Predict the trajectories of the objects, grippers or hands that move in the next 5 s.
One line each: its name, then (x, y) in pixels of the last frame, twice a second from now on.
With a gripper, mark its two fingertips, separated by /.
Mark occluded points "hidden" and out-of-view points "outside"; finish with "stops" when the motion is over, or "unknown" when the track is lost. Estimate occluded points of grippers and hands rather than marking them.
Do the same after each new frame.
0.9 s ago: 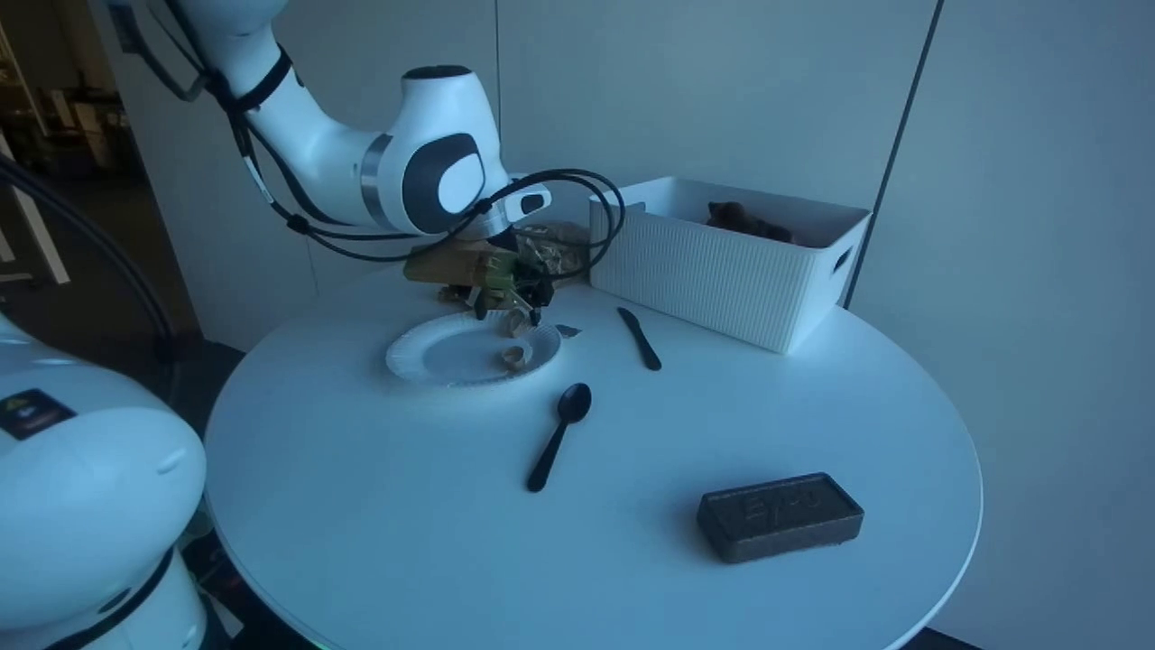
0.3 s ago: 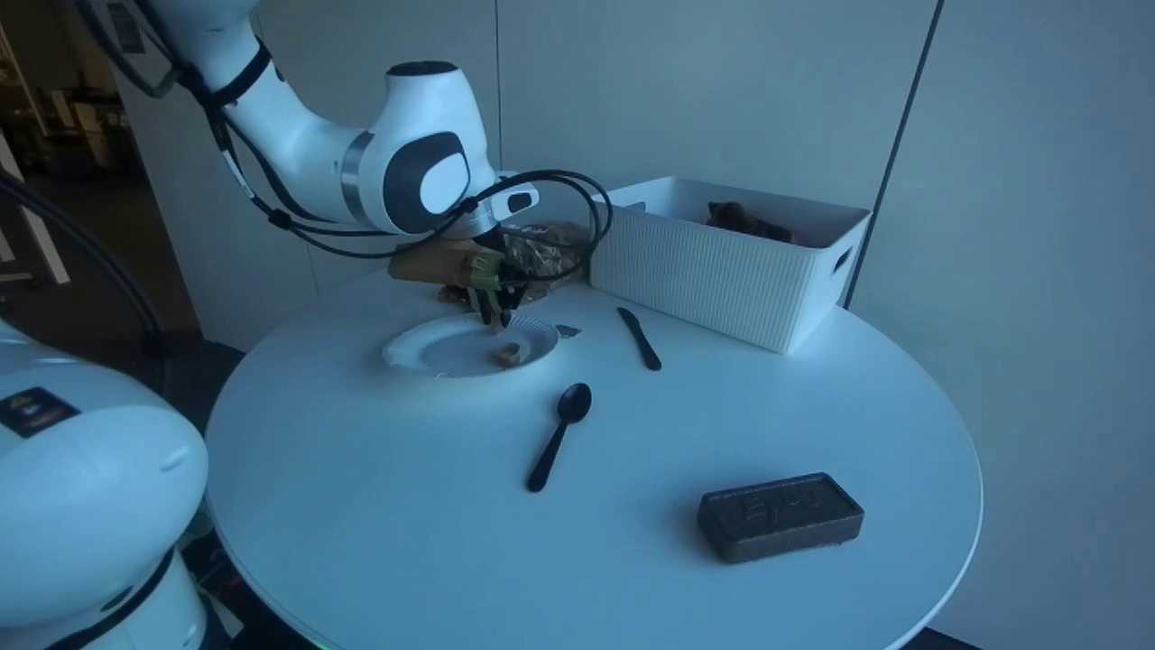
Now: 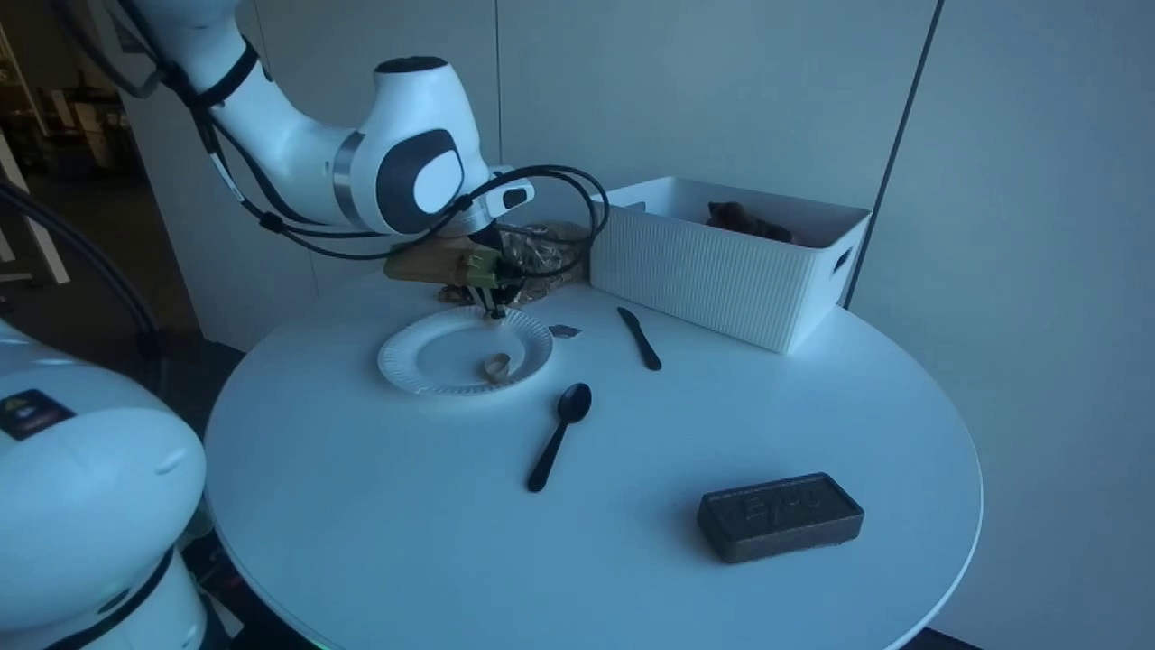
small brown snack piece: (494, 318) (505, 300) (527, 332) (525, 356) (505, 369) (494, 373) (493, 373) (493, 374) (489, 372) (493, 356) (492, 329)
small brown snack piece: (496, 367) (491, 367) (491, 367) (489, 368) (480, 374) (475, 375) (475, 374) (475, 374) (479, 374) (489, 358) (488, 330)
gripper: (498, 318)/(495, 318) (515, 301)/(510, 301) (532, 336)/(528, 335) (532, 363)/(525, 362) (535, 369)/(499, 367) (532, 359)/(461, 356) (521, 364)/(448, 361) (514, 375)/(444, 375) (500, 377)/(472, 378) (493, 370)/(488, 370) (488, 319)/(483, 320)

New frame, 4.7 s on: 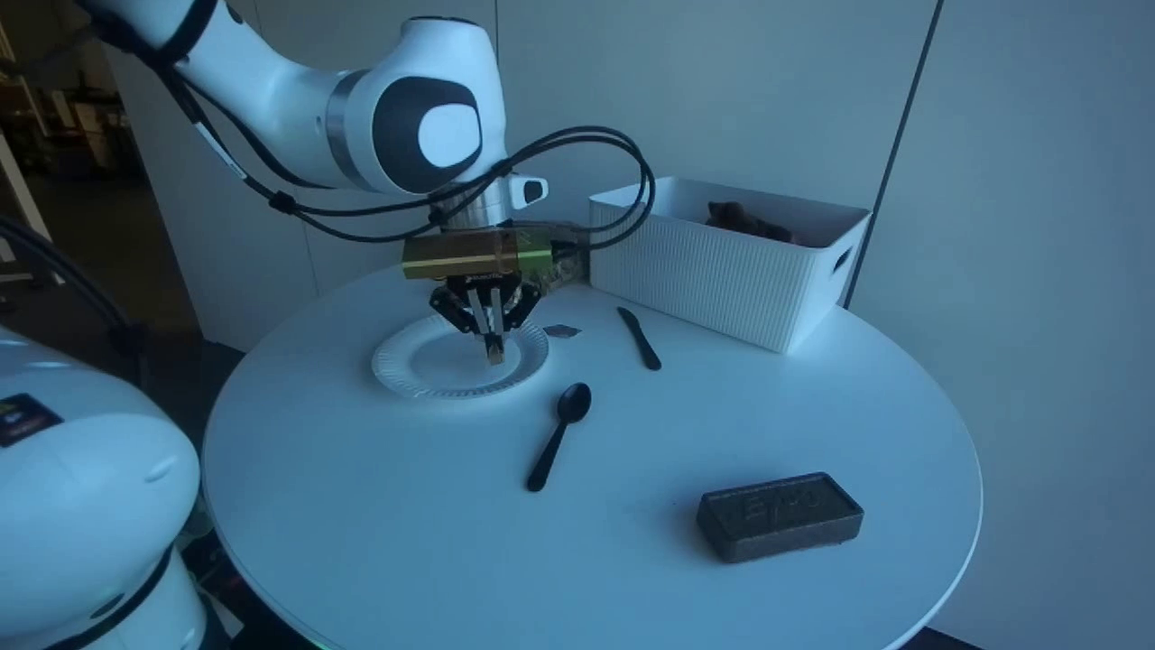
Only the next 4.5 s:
small brown snack piece: (496, 348) (490, 319) (483, 289) (482, 268) (485, 265) (481, 267) (483, 275) stops
small brown snack piece: (493, 350) (486, 321) (479, 291) (478, 270) (481, 267) (475, 269) (474, 279) stops
gripper: (500, 353)/(494, 354) (474, 308)/(470, 310) (452, 276)/(448, 279) (496, 260)/(493, 263) (476, 275)/(472, 278) (481, 261)/(473, 268) (490, 248)/(461, 277) (488, 255)/(450, 292) (476, 271)/(432, 304) (506, 258)/(459, 289)

